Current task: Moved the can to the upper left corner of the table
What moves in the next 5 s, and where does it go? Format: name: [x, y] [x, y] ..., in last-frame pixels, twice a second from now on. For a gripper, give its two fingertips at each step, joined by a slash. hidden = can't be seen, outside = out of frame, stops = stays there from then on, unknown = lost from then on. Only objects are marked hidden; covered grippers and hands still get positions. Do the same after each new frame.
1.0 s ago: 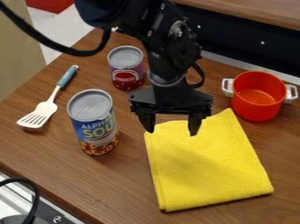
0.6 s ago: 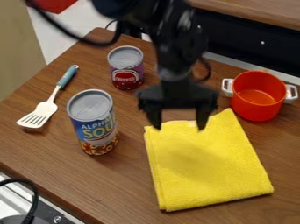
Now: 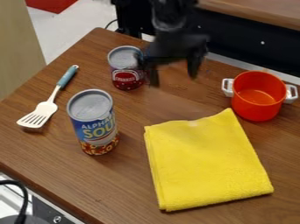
purple cherries can: [127, 68] [127, 68] [127, 68] [127, 68] [127, 68] [127, 68] [130, 68] [140, 68] [159, 72] [175, 78] [183, 81]
black robot gripper: [155, 87]/[193, 79] [110, 67]/[139, 53] [81, 61]/[101, 43] [75, 64]/[88, 45] [82, 58]/[97, 40] [92, 64]/[112, 49] [100, 75]/[116, 55] [115, 75]/[126, 54] [135, 81]/[146, 60] [148, 86]/[162, 65] [147, 84]/[162, 64]

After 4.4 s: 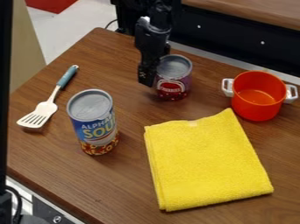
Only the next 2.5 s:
purple cherries can: [173, 78] [182, 80] [190, 83] [197, 86] stops
black robot gripper: [148, 87]/[162, 65] [147, 85]/[162, 64] [146, 83]/[161, 63] [144, 79]/[161, 61] [126, 80]/[154, 68] [106, 74]/[139, 70]

